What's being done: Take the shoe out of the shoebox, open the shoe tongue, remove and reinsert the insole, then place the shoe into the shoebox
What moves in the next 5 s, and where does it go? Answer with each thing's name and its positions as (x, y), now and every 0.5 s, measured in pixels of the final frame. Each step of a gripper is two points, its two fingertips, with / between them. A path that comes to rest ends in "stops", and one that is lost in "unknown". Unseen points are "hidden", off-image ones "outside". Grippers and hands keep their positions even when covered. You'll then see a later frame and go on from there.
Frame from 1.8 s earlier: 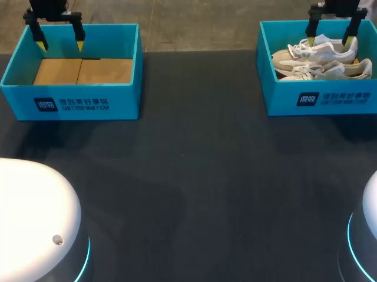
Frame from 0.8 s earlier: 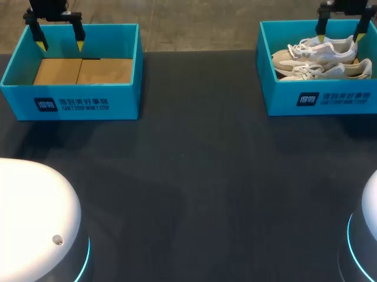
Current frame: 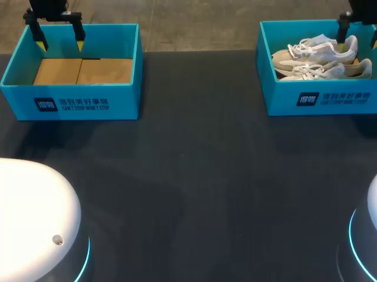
white sneaker: (322, 83) (322, 83) (322, 83) (322, 83) (322, 83) (322, 83) (321, 83) (322, 81) (324, 75) (327, 61) (332, 47)
robot's right gripper: (343, 51)/(371, 48) (351, 60)/(371, 59) (354, 66)/(371, 65) (356, 69)/(376, 68) (358, 72)/outside (357, 75)/(376, 74) (359, 80)/(371, 79) (362, 81)/(366, 80) (366, 77)/(369, 76) (374, 58)/outside outside

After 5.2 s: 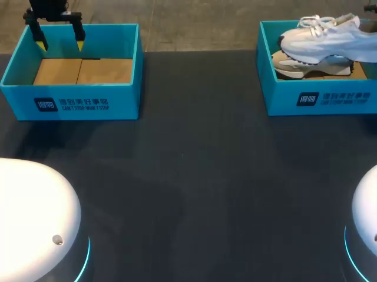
white sneaker: (333, 42) (319, 47) (308, 75) (296, 103) (272, 128) (243, 150) (221, 173) (206, 186) (200, 188) (197, 195) (193, 200)
robot's right gripper: outside outside (361, 83)/(366, 83) (352, 110)/(357, 110) (338, 126)/(343, 126) (305, 152)/(310, 152) (281, 171)/(286, 171) (263, 180)/(268, 179) (258, 183)/(262, 183) (256, 189)/(260, 189) (251, 195)/(255, 195)

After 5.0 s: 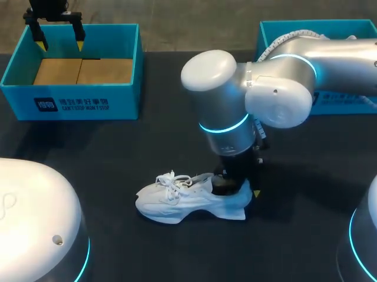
robot's right gripper: (251, 195)/(255, 195) (238, 194)/(260, 193) (233, 181)/(268, 177) (253, 168)/(287, 159) (263, 164)/(293, 156) (286, 164)/(305, 151) (299, 169)/(300, 154) (293, 178)/(294, 155) (285, 188)/(288, 163) (280, 202)/(283, 174) (269, 206)/(271, 178)

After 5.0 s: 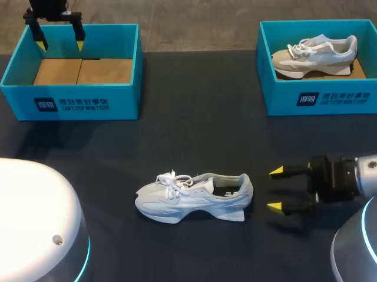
robot's right gripper: (269, 206)/(271, 178) (258, 205)/(258, 179) (251, 209)/(250, 183) (247, 211)/(247, 184) (242, 211)/(242, 185) (238, 211)/(237, 184) (233, 213)/(232, 186) (230, 214)/(228, 186) (228, 213)/(226, 185) (226, 210)/(225, 186) (226, 210)/(225, 187)

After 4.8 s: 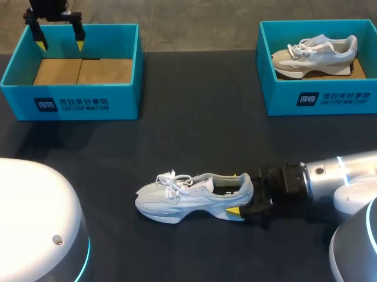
robot's left gripper: (48, 49)/(79, 48) (49, 49)/(80, 48) (75, 62)/(108, 60) (90, 76)/(123, 76) (108, 93)/(143, 91) (132, 131)/(168, 130) (144, 146)/(180, 149) (161, 162)/(197, 164) (180, 172)/(215, 177) (187, 178)/(220, 184) (185, 180)/(215, 187)

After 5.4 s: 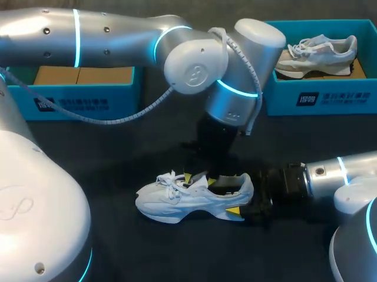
robot's left gripper: (188, 181)/(203, 184) (186, 180)/(194, 181) (183, 180)/(184, 180) (163, 186)/(164, 186) (154, 193)/(156, 193) (143, 193)/(162, 192) (137, 170)/(168, 174) (154, 159)/(173, 168) (170, 162)/(171, 162) (178, 160)/(178, 160) (191, 161)/(191, 161)

